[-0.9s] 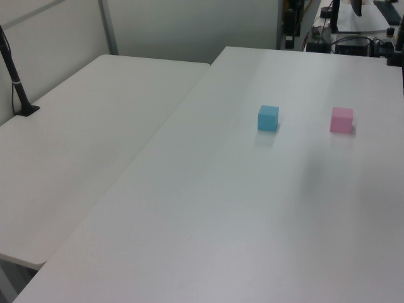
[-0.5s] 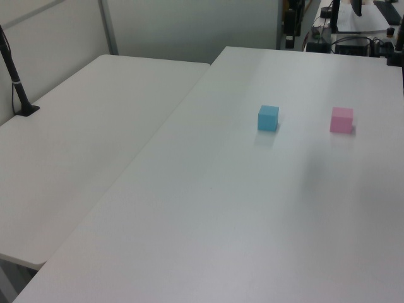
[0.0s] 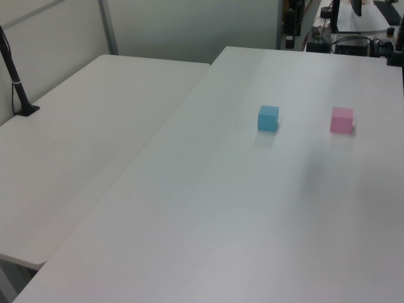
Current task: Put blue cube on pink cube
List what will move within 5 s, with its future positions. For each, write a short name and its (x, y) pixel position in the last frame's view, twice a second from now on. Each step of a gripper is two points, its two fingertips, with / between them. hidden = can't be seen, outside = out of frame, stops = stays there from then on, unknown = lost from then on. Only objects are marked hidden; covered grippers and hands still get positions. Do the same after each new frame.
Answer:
blue cube: (268, 118) (268, 118) (268, 118) (268, 118) (268, 118) (268, 118) (268, 118) (267, 117) (271, 90) (280, 55) (307, 52)
gripper: (296, 37)/(290, 48) (300, 32)/(294, 43) (298, 31)/(292, 42) (281, 47)/(275, 59) (273, 77)/(267, 90) (272, 101)/(267, 114) (274, 111)/(270, 125) (271, 118)/(268, 127) (274, 94)/(271, 103) (281, 54)/(277, 62) (311, 53)/(309, 62)

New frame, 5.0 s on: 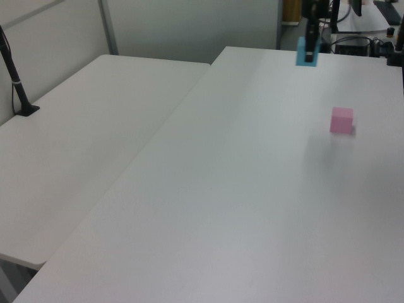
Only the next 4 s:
blue cube: (307, 52) (338, 58) (348, 81) (347, 98) (346, 103) stops
gripper: (312, 53)/(310, 62) (343, 57)/(344, 66) (351, 81)/(350, 90) (350, 97)/(349, 106) (347, 103)/(347, 112) (347, 97)/(347, 110) (351, 54)/(351, 66) (327, 38)/(323, 51) (303, 43)/(297, 57)

